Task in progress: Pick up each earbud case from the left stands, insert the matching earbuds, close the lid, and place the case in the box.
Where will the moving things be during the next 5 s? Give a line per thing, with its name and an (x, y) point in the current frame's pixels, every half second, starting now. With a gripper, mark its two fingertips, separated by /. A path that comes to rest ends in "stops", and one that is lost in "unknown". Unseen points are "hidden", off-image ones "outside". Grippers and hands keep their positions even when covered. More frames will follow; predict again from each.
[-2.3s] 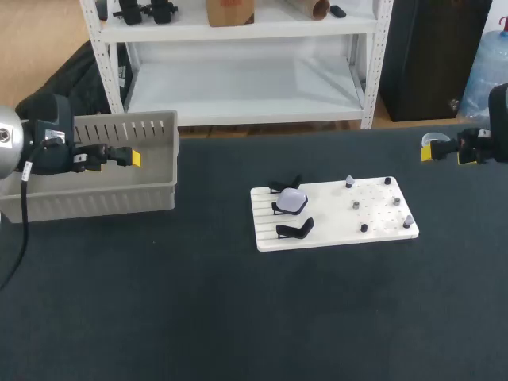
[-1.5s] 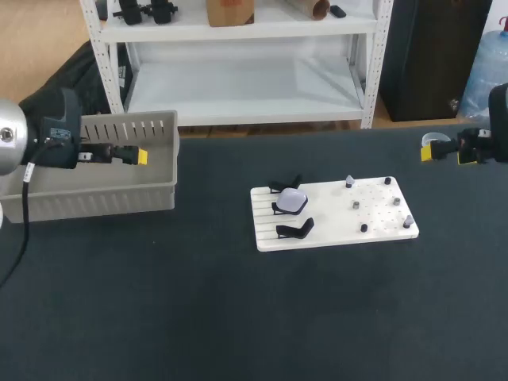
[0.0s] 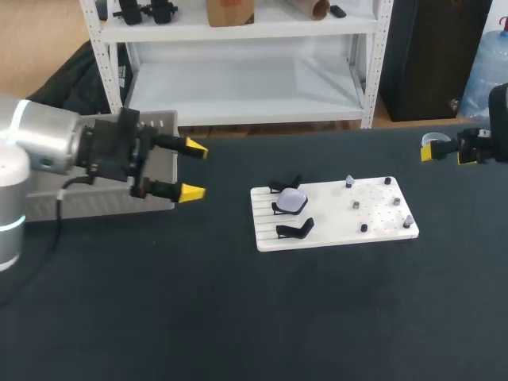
robot's left gripper: (206, 154)/(203, 191) (247, 165)/(243, 199) (250, 167)/(250, 198) (252, 180)/(263, 212) (257, 183)/(271, 214) (270, 185)/(279, 208) (278, 188)/(286, 210) (285, 192)/(292, 211) (288, 196)/(293, 211) (288, 199)/(292, 210) (289, 200)/(291, 208)

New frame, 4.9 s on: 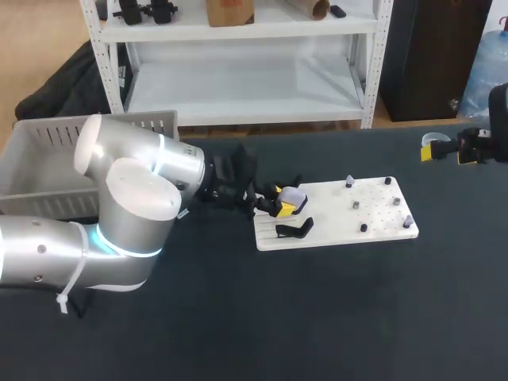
lavender earbud case: (291, 198) (289, 184) (295, 168) (313, 152) (329, 156) (333, 161) (334, 165) (319, 157) (288, 146) (260, 141) (250, 141)
robot's left gripper: (289, 200)/(292, 209) (289, 194)/(291, 202) (287, 167)/(289, 175) (311, 154)/(313, 162) (326, 157)/(328, 166) (331, 163)/(333, 172) (334, 168)/(336, 177) (323, 164)/(324, 173) (288, 149)/(290, 158) (263, 146)/(265, 155) (253, 148)/(255, 156)
robot's right gripper: (425, 156)/(459, 159) (425, 156)/(459, 159) (425, 156)/(459, 159) (374, 177)/(406, 174) (351, 180)/(385, 179) (341, 173)/(376, 174) (344, 171)/(379, 173) (363, 170)/(398, 167) (396, 195)/(433, 182) (406, 206)/(445, 191) (408, 219)/(447, 200)

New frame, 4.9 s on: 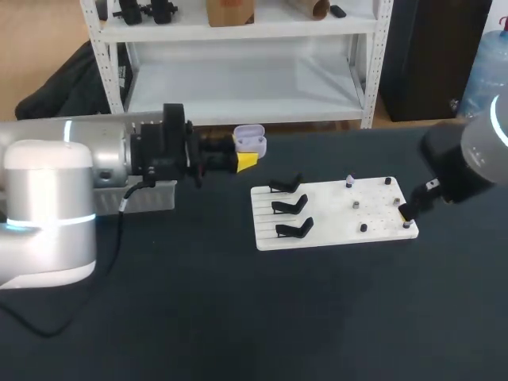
robot's right gripper: (406, 217)/(445, 198) (409, 224)/(452, 207) (400, 225)/(432, 208) (402, 232)/(423, 221) (403, 229)/(422, 221) (407, 226)/(424, 220) (408, 227)/(421, 222) (410, 227)/(418, 224) (410, 223)/(418, 220) (406, 195)/(415, 191) (380, 183)/(388, 177)

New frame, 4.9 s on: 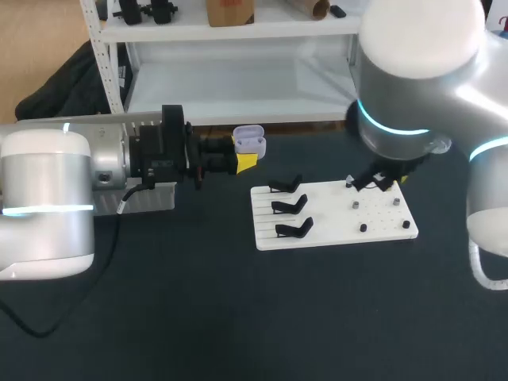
lavender earbud: hidden hidden hidden hidden (277, 129) (271, 124) (270, 125) (263, 129) (256, 134) (256, 137) (259, 138)
robot's right gripper: (390, 184)/(398, 178) (353, 184)/(359, 178) (354, 182)/(361, 176) (305, 149)/(315, 146) (275, 130)/(286, 129) (270, 126)/(281, 124) (271, 126)/(281, 125) (249, 125)/(259, 125) (255, 133)/(265, 134) stops

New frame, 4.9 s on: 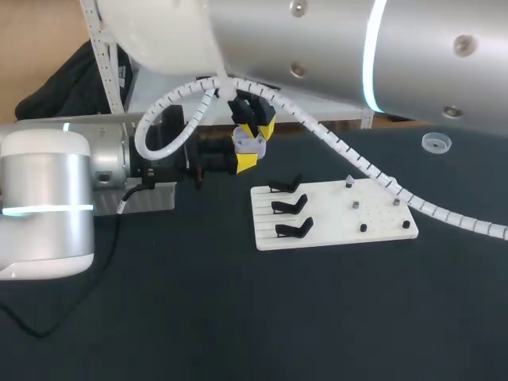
robot's right gripper: (261, 135)/(269, 136) (254, 135)/(262, 136) (256, 138)/(264, 139) (256, 138)/(264, 139) (254, 139)/(261, 141) (254, 141)/(261, 142) (251, 141)/(261, 143) (245, 128)/(259, 131) (256, 118)/(278, 119) (314, 130)/(338, 133) (315, 137)/(365, 152)

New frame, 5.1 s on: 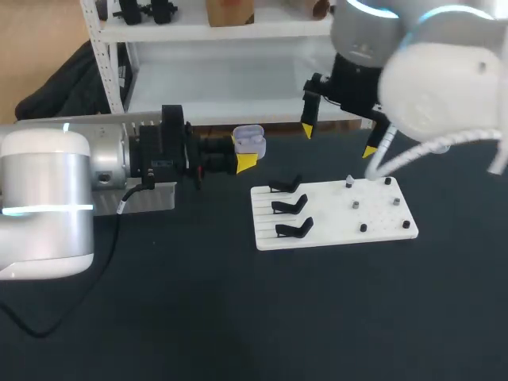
robot's right gripper: (315, 136)/(366, 153) (328, 145)/(373, 170) (328, 162)/(372, 178) (331, 157)/(374, 170) (339, 168)/(382, 178) (346, 178)/(369, 184) (343, 182)/(362, 189) (342, 182)/(359, 188) (345, 182)/(358, 187) (347, 182)/(356, 185) (347, 179)/(354, 182)

